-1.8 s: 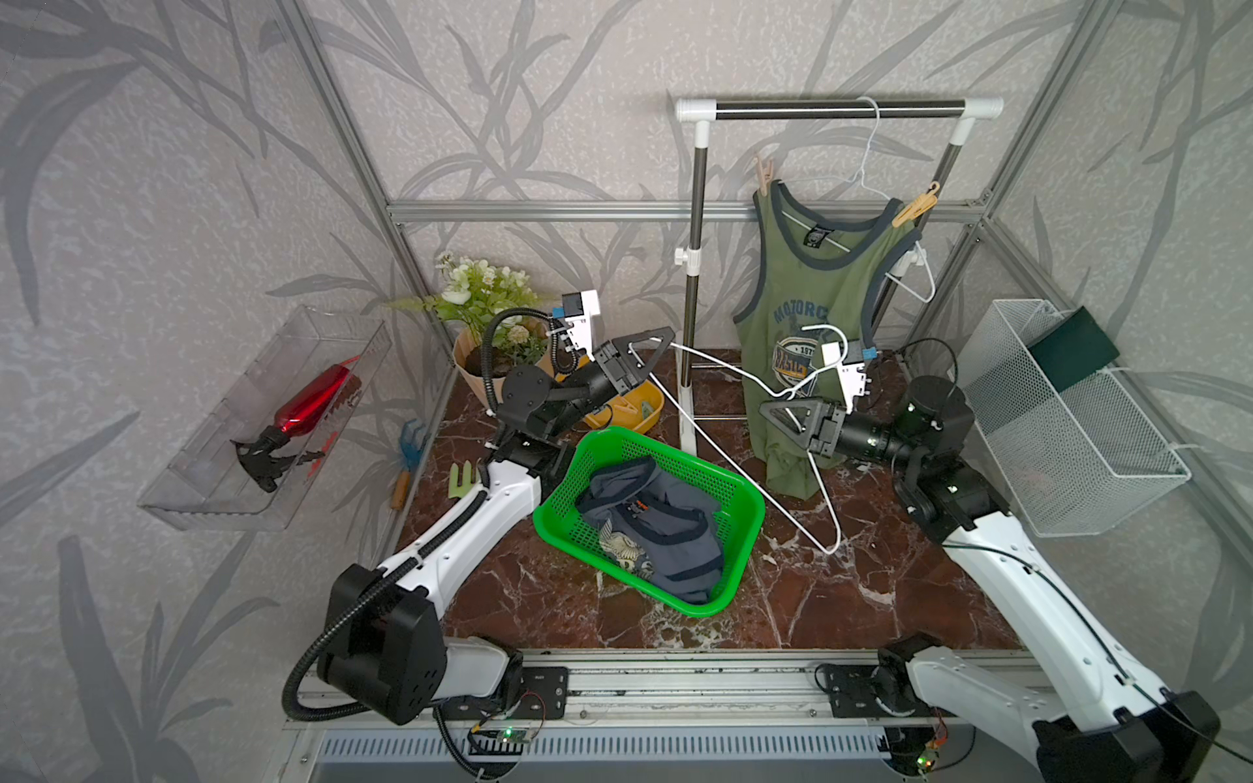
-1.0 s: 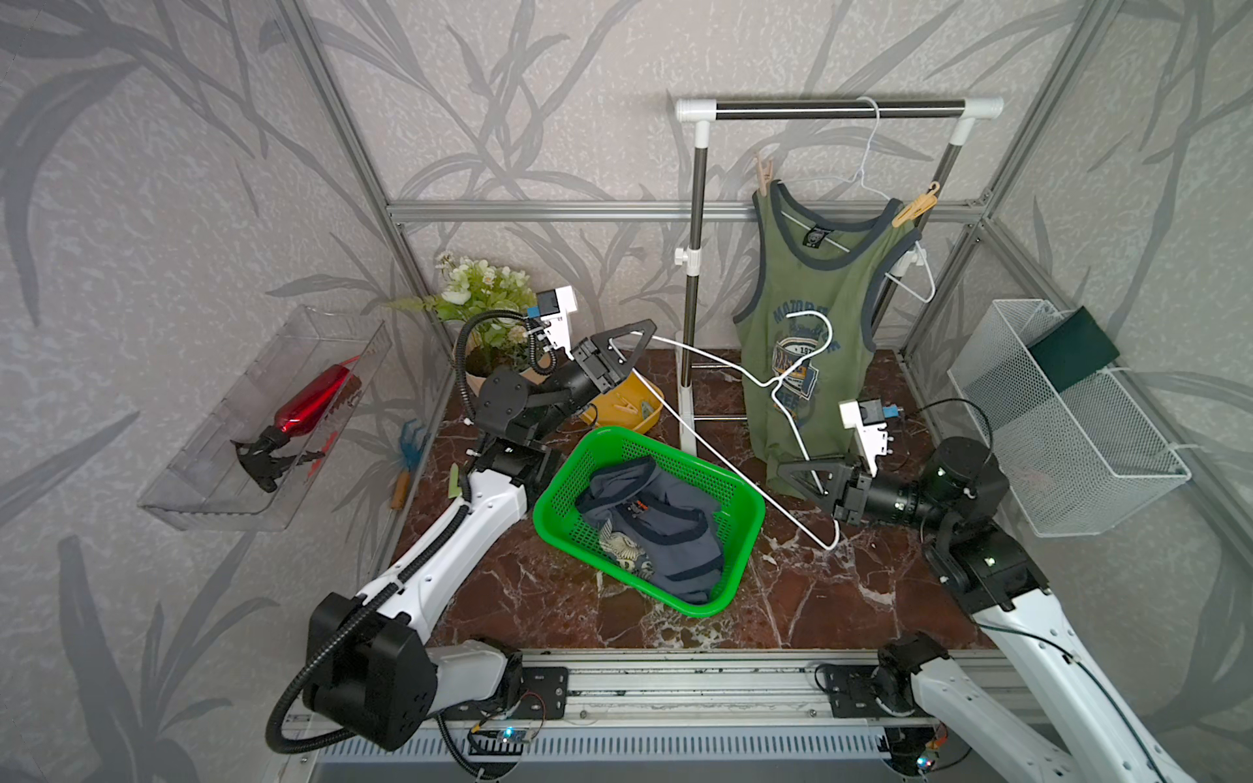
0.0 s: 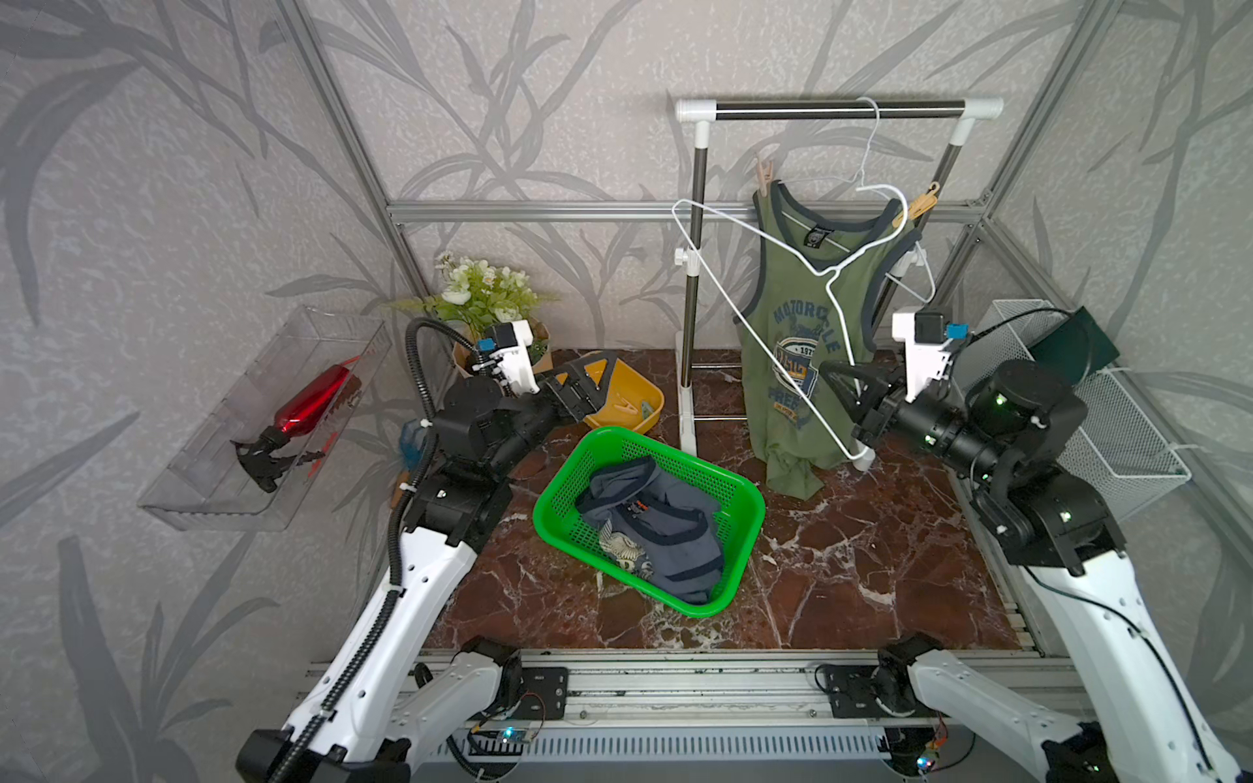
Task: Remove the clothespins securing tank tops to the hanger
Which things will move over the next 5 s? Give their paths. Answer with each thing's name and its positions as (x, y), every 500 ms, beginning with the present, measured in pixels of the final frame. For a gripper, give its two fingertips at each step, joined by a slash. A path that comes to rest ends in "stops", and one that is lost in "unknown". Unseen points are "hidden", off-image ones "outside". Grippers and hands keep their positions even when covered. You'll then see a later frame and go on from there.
white wire hanger: (797, 305) (795, 256) (796, 200) (777, 207) (771, 213) (780, 218) (790, 219) stops
white wire hanger: (852, 211) (852, 211) (852, 211) (852, 211) (852, 211) (852, 211) (852, 211) (849, 211) (859, 211) (903, 211) (899, 214)
green tank top: (812, 333) (812, 333) (812, 333) (812, 333) (812, 333) (812, 333) (812, 333) (810, 333) (813, 335) (827, 348) (832, 351)
pale pink clothespin: (765, 176) (765, 176) (765, 176) (765, 176) (765, 176) (765, 176) (765, 176) (761, 177) (786, 171) (886, 156) (887, 150)
robot's left gripper: (575, 366)/(612, 355) (580, 387)/(620, 376) (591, 396)/(630, 384) (597, 404)/(634, 392) (606, 410)/(640, 396) stops
robot's right gripper: (819, 365)/(821, 364) (810, 301)/(813, 300) (800, 234)/(802, 234) (772, 230)/(774, 230) (782, 254)/(792, 251) (848, 294)/(897, 284) (909, 268)/(964, 267) (900, 230)/(947, 231) (898, 199)/(939, 198) (877, 217)/(901, 216) (873, 223)/(897, 221)

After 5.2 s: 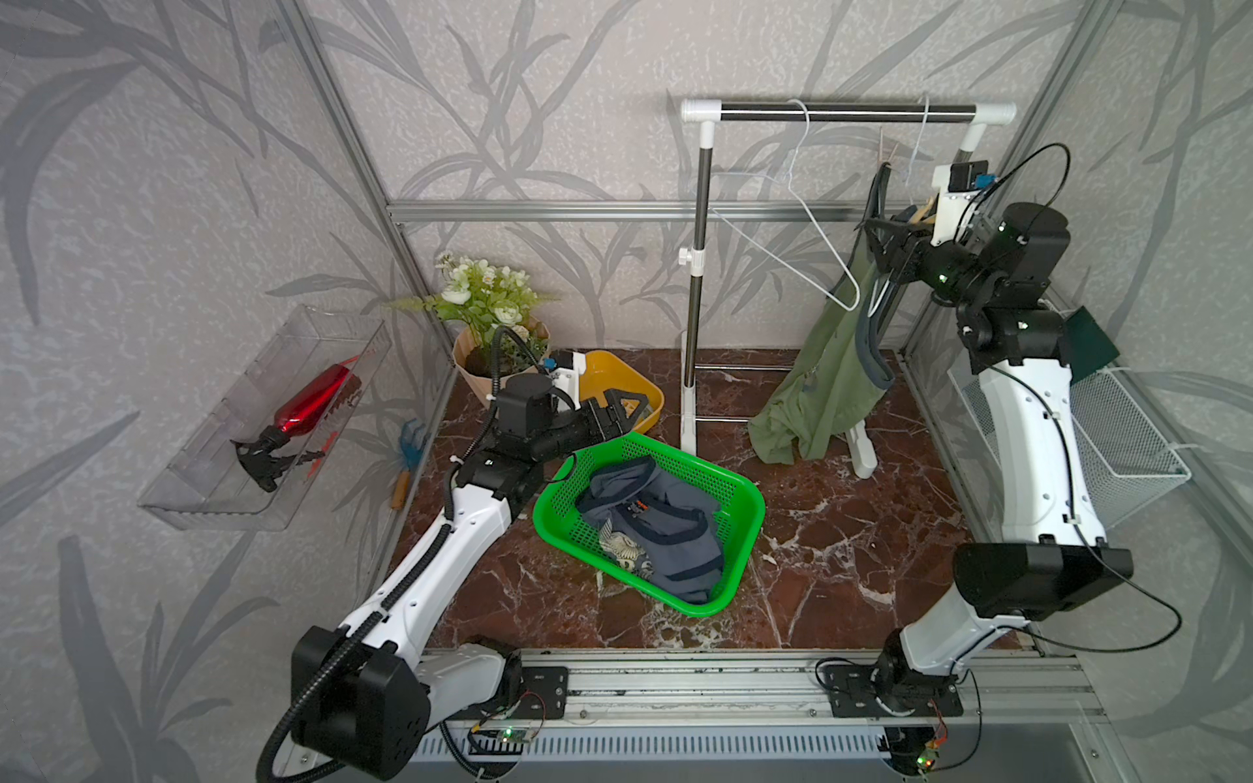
white wire hanger: (795, 223) (790, 225) (787, 222) (774, 220) (770, 213) (770, 210) (767, 215) (772, 218) (777, 220) stops
white wire hanger: (897, 215) (906, 196) (932, 273) (916, 395) (856, 455) (825, 463) (778, 465) (738, 459) (733, 458) stops
green tank top: (834, 352) (837, 331) (855, 375) (853, 450) (828, 488) (801, 501) (764, 509) (733, 513) stops
yellow clothespin: (924, 211) (940, 210) (975, 303) (970, 426) (934, 471) (915, 472) (855, 458) (802, 446) (795, 444) stops
pale pink clothespin: (885, 149) (890, 110) (916, 163) (878, 269) (770, 339) (704, 362) (650, 396) (615, 418) (612, 421) (609, 423) hidden
robot's left gripper: (614, 412)/(646, 400) (613, 416)/(646, 404) (634, 413)/(670, 407) (645, 413)/(682, 411) (617, 372)/(665, 376) (605, 358)/(650, 363) (604, 363)/(638, 365) (562, 382)/(596, 377) (555, 397)/(585, 384) (599, 380)/(635, 385) (632, 409)/(668, 411)
robot's right gripper: (866, 223)/(890, 219) (871, 213)/(898, 204) (904, 293)/(935, 281) (897, 428)/(923, 413) (859, 485)/(864, 464) (856, 488)/(846, 466) (802, 507)/(787, 486) (752, 467)/(739, 456) (757, 445)/(740, 435) (748, 478)/(737, 464) (746, 487)/(739, 472)

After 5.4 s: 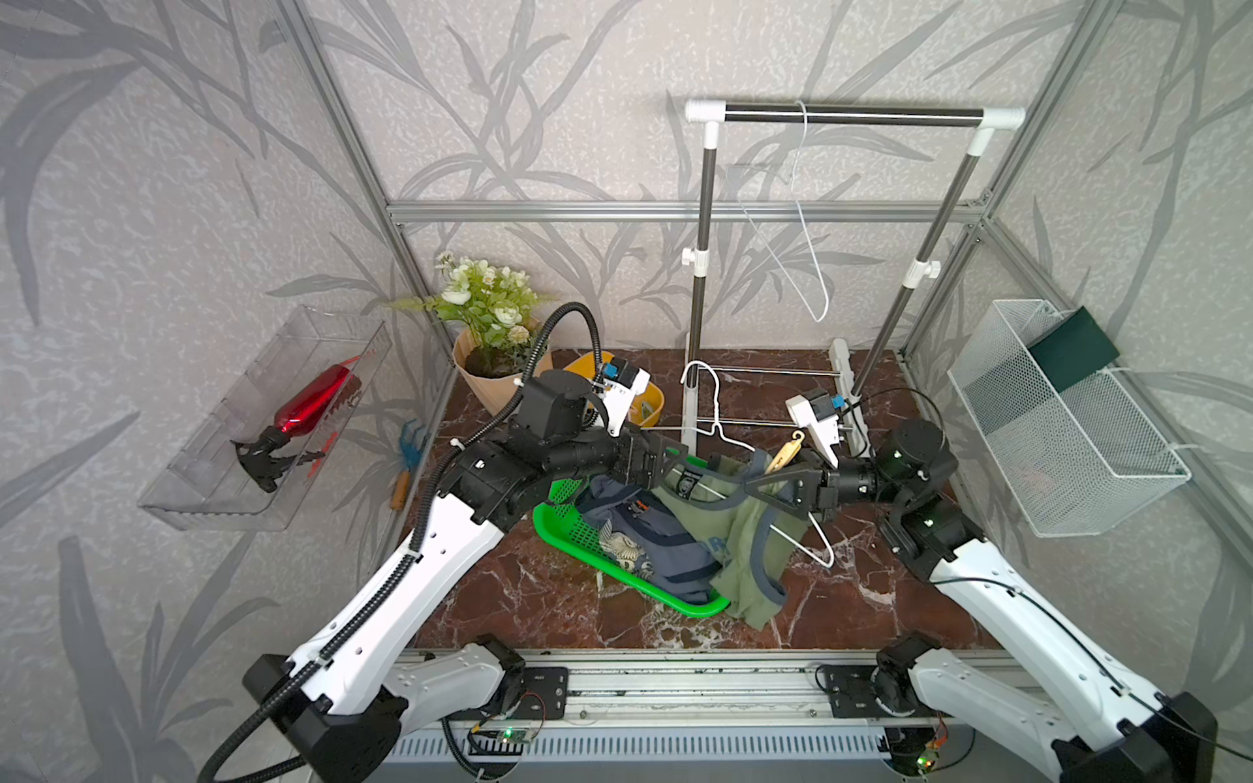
white wire hanger: (720, 466) (724, 460) (724, 460) (717, 462) (715, 462) (717, 461) (720, 458) (729, 449) (737, 430) (745, 389) (700, 331)
green tank top: (722, 521) (726, 519) (724, 519) (717, 521) (713, 521) (715, 520) (718, 517) (725, 510) (739, 490) (742, 447) (704, 401)
yellow clothespin: (785, 452) (787, 446) (791, 448) (779, 450) (775, 450) (779, 453) (783, 454) (795, 446) (817, 432) (821, 394) (806, 350)
pale pink clothespin: hidden hidden hidden hidden hidden hidden hidden hidden hidden (635, 287) (558, 244)
robot's left gripper: (640, 429)/(685, 450) (651, 413)/(697, 444) (634, 405)/(684, 433) (681, 391)/(733, 415) (718, 383)/(733, 389) (721, 382)/(724, 384) (729, 372)/(732, 374) (747, 364)/(750, 366) (783, 343)/(786, 345) (797, 298)/(800, 301) (772, 246)/(776, 250)
robot's right gripper: (744, 486)/(738, 471) (747, 479)/(738, 465) (749, 476)/(742, 462) (737, 479)/(732, 465) (732, 480)/(729, 467) (732, 481)/(729, 467) (750, 492)/(756, 462) (776, 504)/(799, 464) (837, 508)/(875, 465) (849, 533)/(884, 488) (802, 545)/(828, 505)

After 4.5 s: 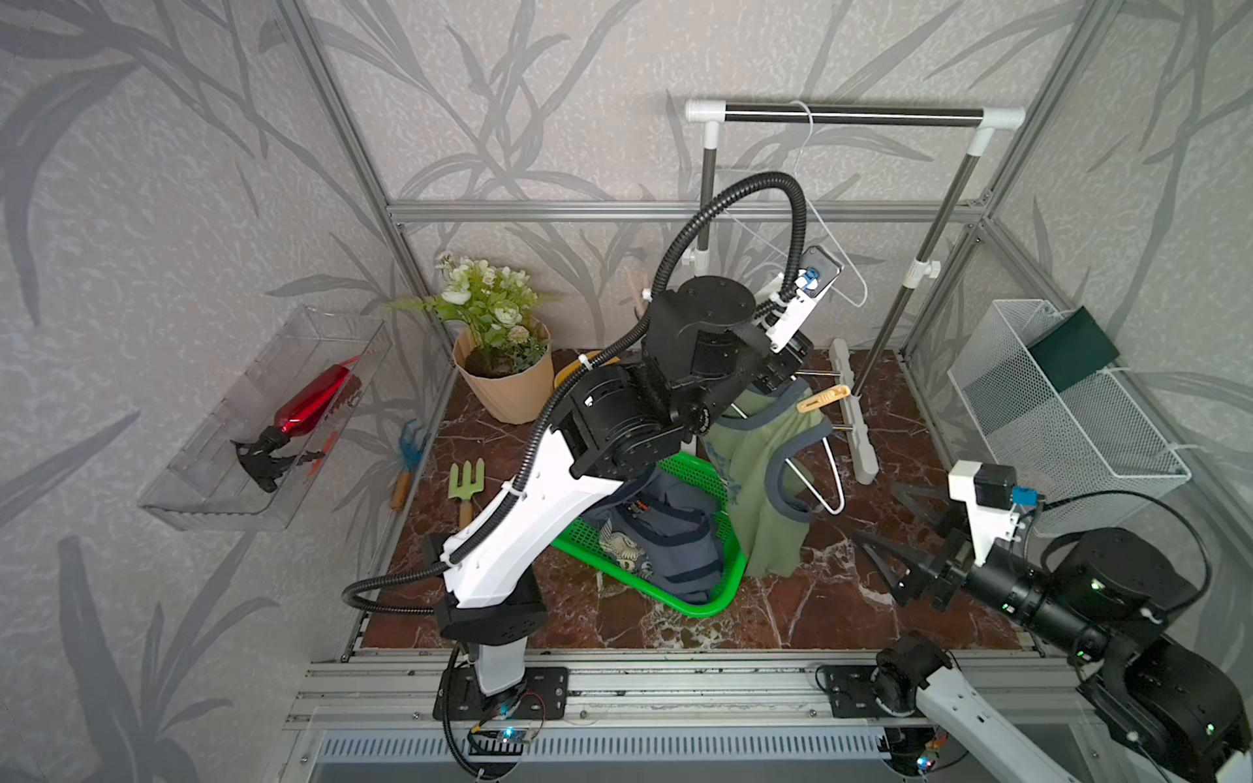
white wire hanger: (748, 393) (703, 335) (680, 318) (639, 314) (619, 319) (607, 353) (609, 409) (629, 448) (642, 476) stops
green tank top: (744, 450) (707, 404) (671, 384) (630, 393) (613, 437) (592, 470) (607, 500) (621, 519) (632, 532) stops
yellow clothespin: (822, 397) (807, 353) (806, 336) (792, 322) (789, 301) (770, 330) (715, 380) (720, 427) (738, 470) stops
pale pink clothespin: (640, 290) (563, 246) (502, 249) (434, 275) (399, 313) (391, 344) (459, 425) (503, 448) (525, 446) stops
robot's left gripper: (795, 299)/(798, 302) (777, 249)/(781, 253) (744, 231)/(749, 235) (709, 227)/(716, 232) (704, 233)/(710, 238) (702, 277)/(707, 281) (668, 353)/(671, 355) (671, 383)/(674, 385) (692, 410)/(694, 413) stops
robot's right gripper: (850, 530)/(886, 486) (806, 545)/(833, 504) (741, 502)/(767, 477) (712, 449)/(715, 446) (686, 424)/(686, 422) (670, 445)/(671, 444) (689, 502)/(706, 485) (769, 519)/(798, 492) (761, 453)/(769, 435) (750, 467)/(752, 447) (732, 471)/(735, 458)

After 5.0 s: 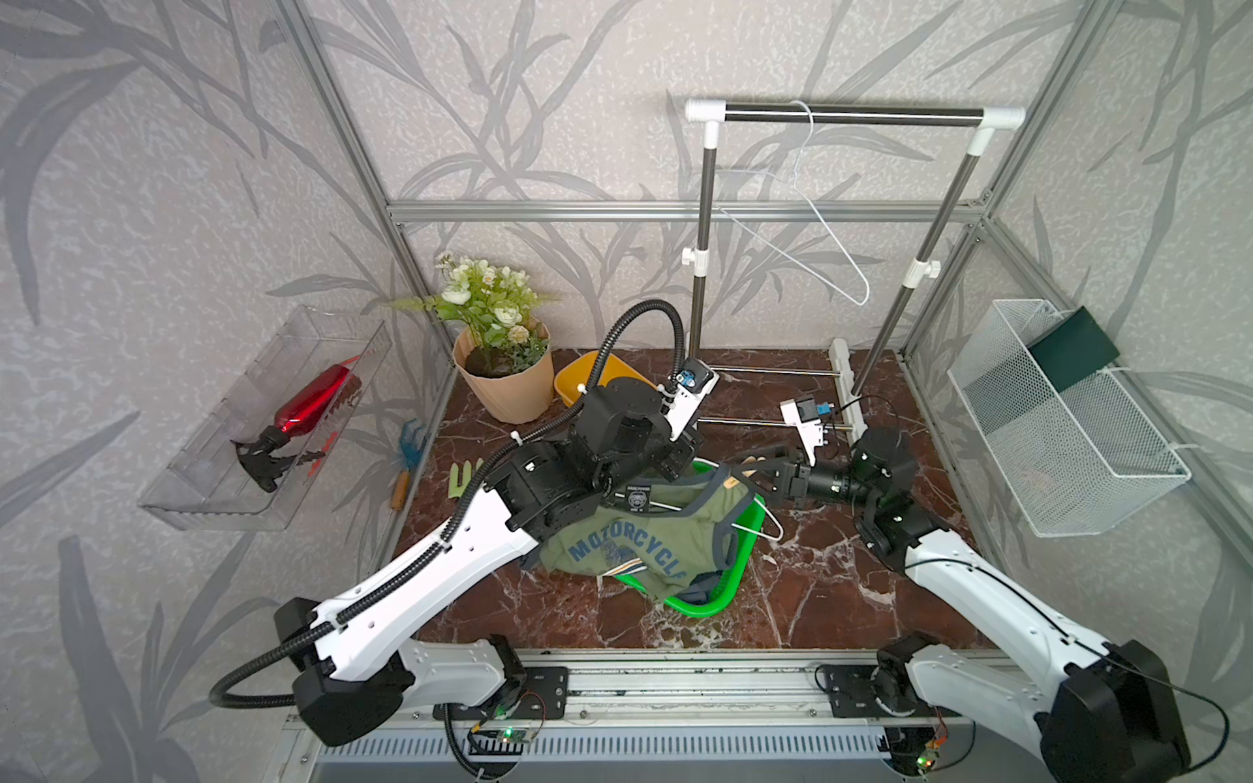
white wire hanger: (644, 478) (639, 476) (625, 498) (611, 513) (611, 515) (611, 514) (619, 495) (636, 479) stops
yellow clothespin: (742, 472) (740, 469) (724, 454) (657, 404) (642, 393) hidden hidden hidden hidden hidden hidden
pale pink clothespin: (525, 446) (514, 451) (508, 465) (491, 480) (491, 480) (493, 478) (510, 455) (538, 430) stops
robot's left gripper: (695, 412)/(698, 415) (688, 414)/(690, 416) (667, 439)/(670, 441) (644, 444)/(646, 445) (644, 447)/(646, 449) (643, 447)/(645, 448) (653, 433)/(655, 434) (685, 413)/(687, 415) (689, 419)/(691, 421) (679, 415)/(681, 417) (672, 414)/(674, 416)
robot's right gripper: (732, 470)/(735, 457) (735, 460)/(736, 456) (727, 440)/(730, 437) (650, 405)/(655, 404) (641, 384)/(647, 384) (614, 379)/(649, 382) (679, 394)/(706, 392) (704, 476)/(721, 456) (710, 499)/(716, 491) (731, 508)/(735, 504) (732, 504)/(733, 502)

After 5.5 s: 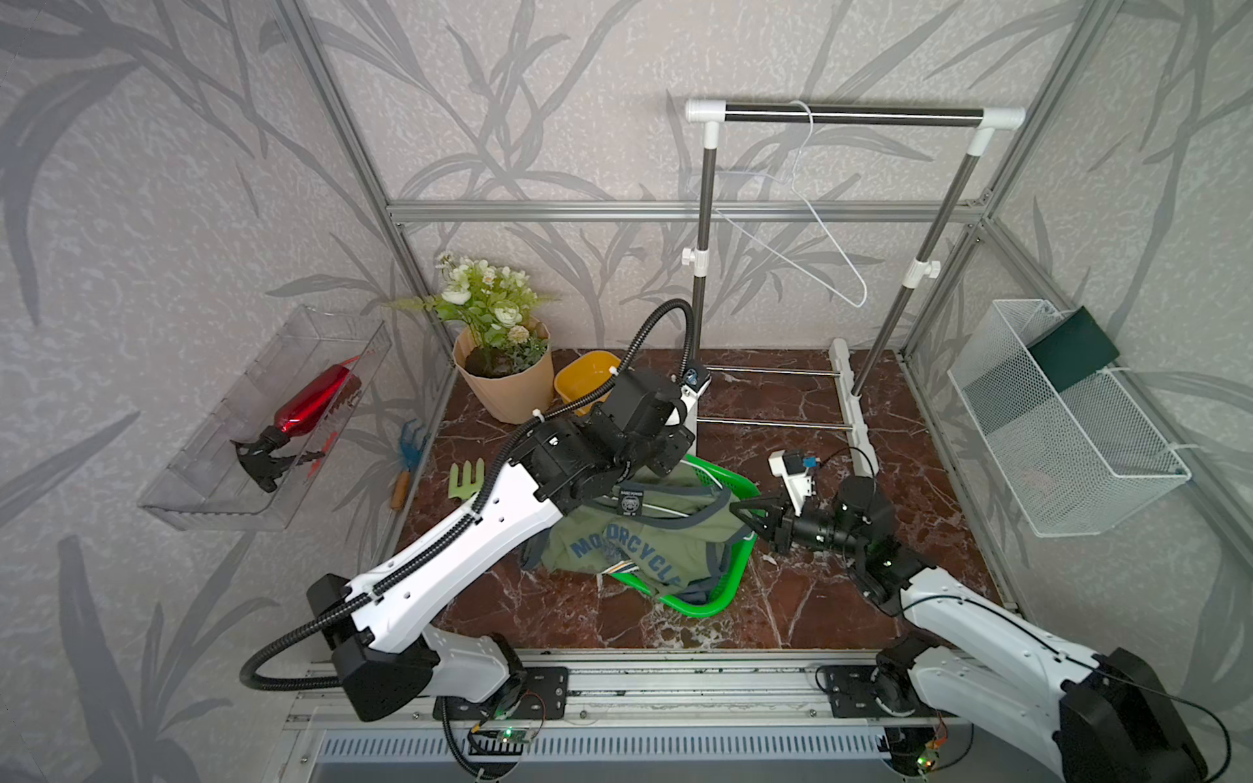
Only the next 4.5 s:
white wire hanger: (636, 474) (619, 467) (599, 460) (599, 460) (599, 460) (599, 460) (596, 460) (590, 446) (593, 439) (607, 425)
pale pink clothespin: (540, 423) (526, 424) (512, 424) (515, 423) (515, 423) (515, 423) (507, 426) (485, 431) stops
robot's left gripper: (671, 417)/(673, 419) (648, 415)/(651, 417) (642, 411)/(644, 413) (645, 410)/(647, 412) (645, 409)/(647, 411) (645, 409)/(648, 410) (641, 409)/(644, 410) (629, 406)/(631, 408) (629, 404)/(631, 406) (642, 388)/(645, 389)
robot's right gripper: (733, 505)/(734, 503) (743, 507)/(755, 501) (728, 494)/(745, 479) (706, 504)/(721, 496) (688, 496)/(696, 492) (683, 499)/(689, 496) (703, 495)/(703, 495) (744, 497)/(745, 497) (745, 508)/(747, 508) (725, 520)/(754, 509)

